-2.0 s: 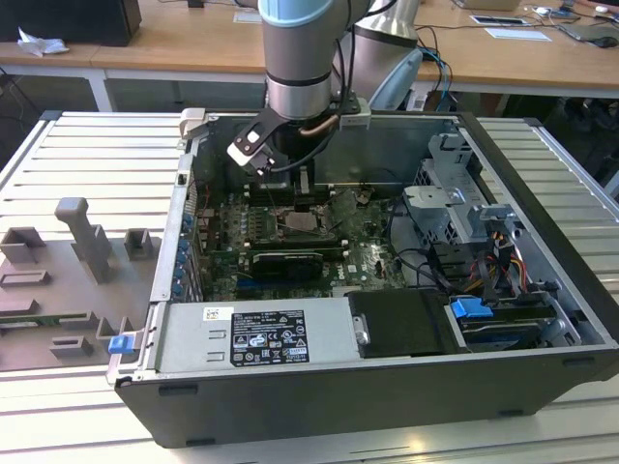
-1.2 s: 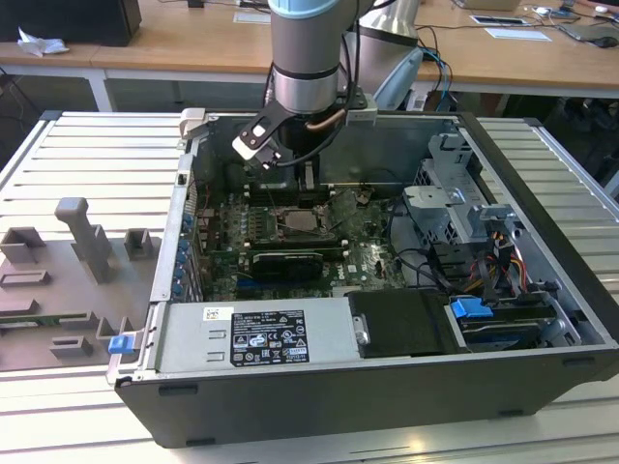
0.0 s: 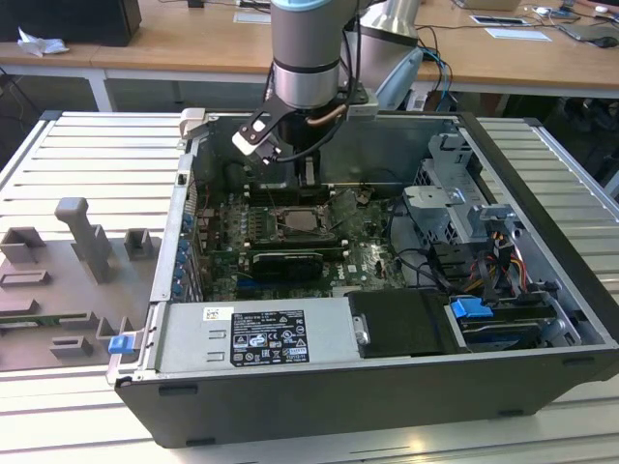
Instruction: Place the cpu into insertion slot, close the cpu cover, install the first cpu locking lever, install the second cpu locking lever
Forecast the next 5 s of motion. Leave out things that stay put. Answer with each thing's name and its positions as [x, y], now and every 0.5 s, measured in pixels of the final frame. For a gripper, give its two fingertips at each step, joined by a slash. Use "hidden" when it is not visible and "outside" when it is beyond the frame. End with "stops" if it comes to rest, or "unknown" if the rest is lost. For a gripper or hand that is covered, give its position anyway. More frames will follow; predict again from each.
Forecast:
gripper: [307, 205]/[307, 205] [309, 201]/[309, 201] [313, 201]/[313, 201] [318, 199]/[318, 199] [328, 198]/[328, 198] [345, 198]/[345, 197] [361, 196]/[361, 195] [367, 196]/[367, 195] [371, 197]/[371, 197] stops

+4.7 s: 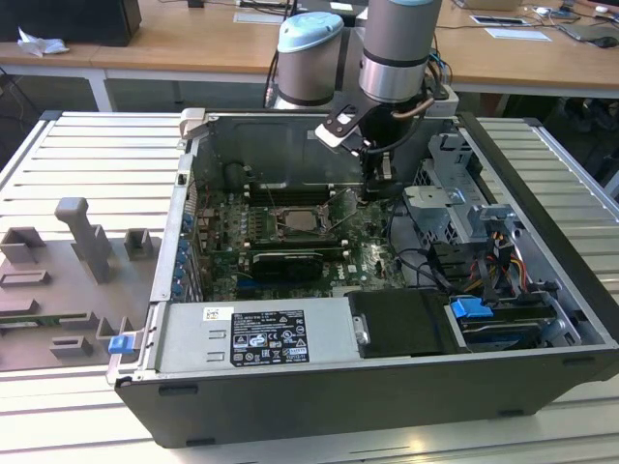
metal cpu socket cover: [339, 209] [339, 209] [339, 209] [339, 208] [336, 207] [330, 204] [327, 203] [325, 203] [322, 204] [320, 204] [312, 211]
gripper: [370, 200]/[370, 200] [369, 200]/[369, 200] [367, 200]/[367, 200] [364, 200]/[364, 200] [360, 200]/[359, 200] [353, 200]/[353, 200] [349, 201]/[349, 200] [347, 201]/[347, 200] [341, 201]/[341, 201] [336, 201]/[336, 201] [329, 201]/[329, 201]

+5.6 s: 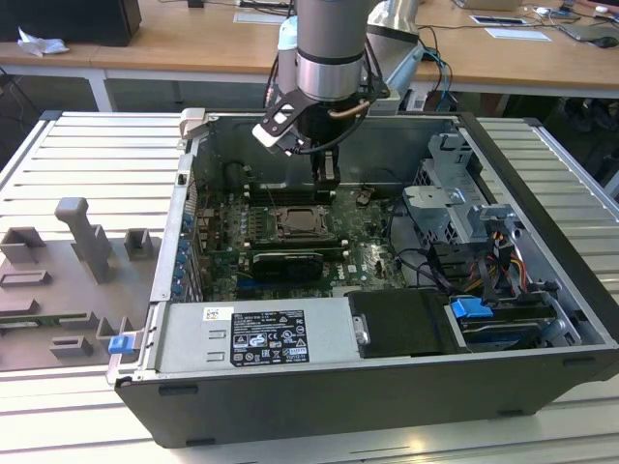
gripper: [322, 201]/[322, 201] [309, 205]/[309, 205] [305, 210]/[305, 209] [304, 210]/[304, 210] [302, 210]/[302, 210] [299, 210]/[299, 210] [296, 211]/[296, 210] [295, 204]/[295, 204] [295, 198]/[295, 197] stops

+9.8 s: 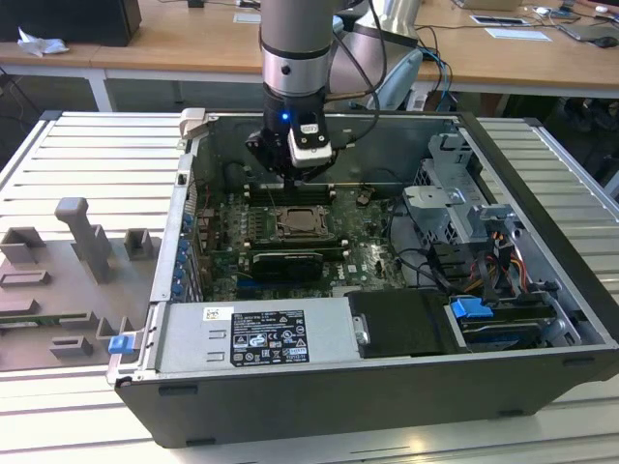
gripper: [291, 196]/[290, 196] [290, 196]/[290, 196] [290, 196]/[289, 196] [289, 196]/[289, 196] [286, 196]/[286, 196] [276, 197]/[276, 197] [269, 196]/[268, 196] [262, 195]/[262, 195] [259, 194]/[259, 194] [256, 191]/[256, 191] [255, 188]/[255, 188]

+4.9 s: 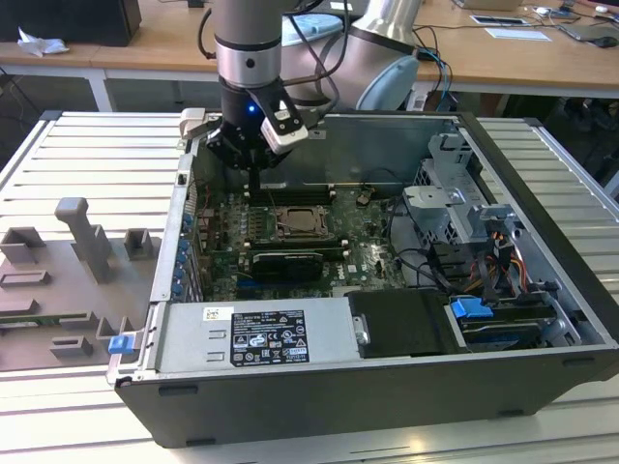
metal cpu locking lever: [272, 199] [272, 199] [274, 198] [278, 197] [287, 199] [294, 200] stops
gripper: [255, 188]/[255, 188] [255, 187]/[255, 187] [265, 187]/[264, 187] [272, 187]/[272, 187] [280, 188]/[280, 188] [288, 189]/[288, 189] [291, 186]/[291, 186] [292, 191]/[292, 191] [296, 194]/[295, 194] stops

